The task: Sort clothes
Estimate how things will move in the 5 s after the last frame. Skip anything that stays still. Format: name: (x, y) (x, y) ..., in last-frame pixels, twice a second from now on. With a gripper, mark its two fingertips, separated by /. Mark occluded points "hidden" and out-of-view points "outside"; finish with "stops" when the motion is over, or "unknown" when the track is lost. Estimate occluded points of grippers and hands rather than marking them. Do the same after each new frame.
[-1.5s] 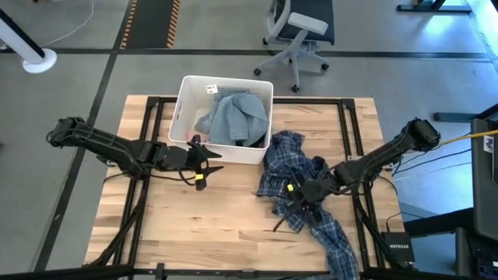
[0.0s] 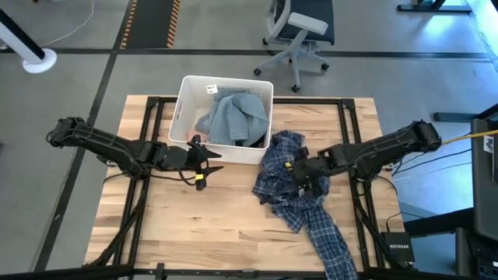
robot's right gripper: (298, 184)/(293, 170) (298, 202)/(291, 188) (299, 208)/(294, 194) (293, 193)/(290, 182) (288, 184)/(288, 174) (288, 173)/(287, 162) (291, 162)/(288, 149) (281, 168)/(276, 156) (283, 173)/(278, 162) (281, 179)/(281, 178) (282, 178)/(281, 176)

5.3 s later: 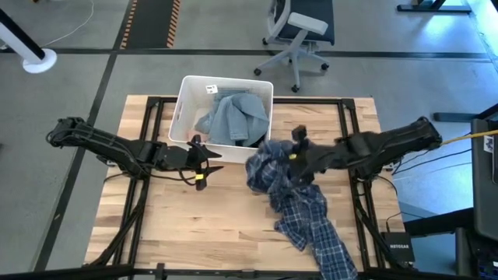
blue plaid garment: (300, 203) (286, 162) (257, 148) (255, 161) (255, 161) (255, 158) (254, 157) stops
robot's right gripper: (280, 156)/(279, 155) (291, 91)/(292, 90) (250, 66)/(250, 65) (224, 94)/(224, 92) (226, 109)/(225, 101) (242, 106)/(239, 91) (263, 130)/(258, 117) (286, 164)/(280, 151) (299, 197)/(296, 185) (288, 200)/(285, 189) (268, 201)/(265, 190)

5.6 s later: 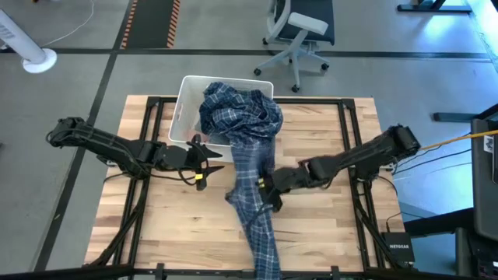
blue plaid garment: (248, 158) (245, 153) (247, 125) (246, 129) (247, 129) (247, 129) (247, 129) (248, 129) (248, 129) (248, 129) (251, 116)
robot's left gripper: (222, 156)/(224, 166) (222, 156)/(224, 166) (222, 156)/(224, 166) (222, 156)/(224, 166) (223, 156)/(224, 166) (232, 158)/(233, 168) (230, 176)/(232, 185) (229, 181)/(231, 189) (232, 184)/(232, 188) (251, 205)/(251, 205) (263, 141)/(263, 141)
robot's right gripper: (249, 195)/(244, 183) (244, 113)/(246, 97) (246, 80)/(249, 64) (258, 112)/(256, 99) (294, 147)/(291, 133) (293, 184)/(293, 171) stops

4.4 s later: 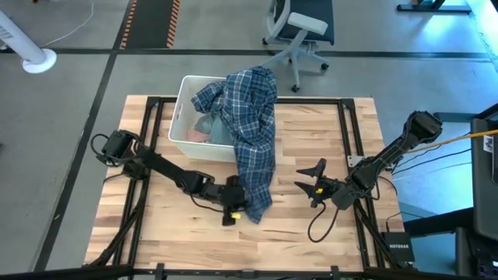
blue plaid garment: (247, 132) (252, 117) (245, 112) (238, 106) (236, 107) (232, 107) (230, 112) (228, 116) (223, 121) stops
white plastic bin: (223, 120) (223, 120) (223, 120) (223, 120) (223, 120) (223, 120) (221, 120) (220, 121) (217, 123) stops
robot's left gripper: (245, 206)/(245, 206) (268, 160)/(268, 160) (214, 88)/(214, 88) (188, 108)/(189, 108) (180, 115)/(187, 121) (193, 88)/(200, 94) (237, 80)/(244, 86) (235, 102)/(240, 109) (234, 114)/(239, 120) (233, 100)/(238, 108) (227, 117)/(230, 126)

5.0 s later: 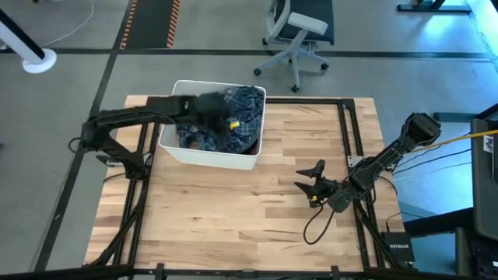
robot's left gripper: (227, 117)/(230, 126) (211, 128)/(215, 135) (216, 118)/(220, 127) (210, 128)/(211, 138) (216, 150)/(216, 160) (210, 168)/(210, 170) (205, 165)/(204, 165) (200, 164)/(200, 164) (198, 167)/(198, 167) (186, 179)/(186, 179) (194, 167)/(194, 167)
robot's right gripper: (295, 183)/(296, 172) (295, 182)/(296, 171) (295, 184)/(296, 173) (295, 185)/(296, 173) (295, 183)/(296, 172) (293, 183)/(295, 172) (291, 163)/(291, 159) (299, 153)/(299, 151) (303, 155)/(303, 154) stops

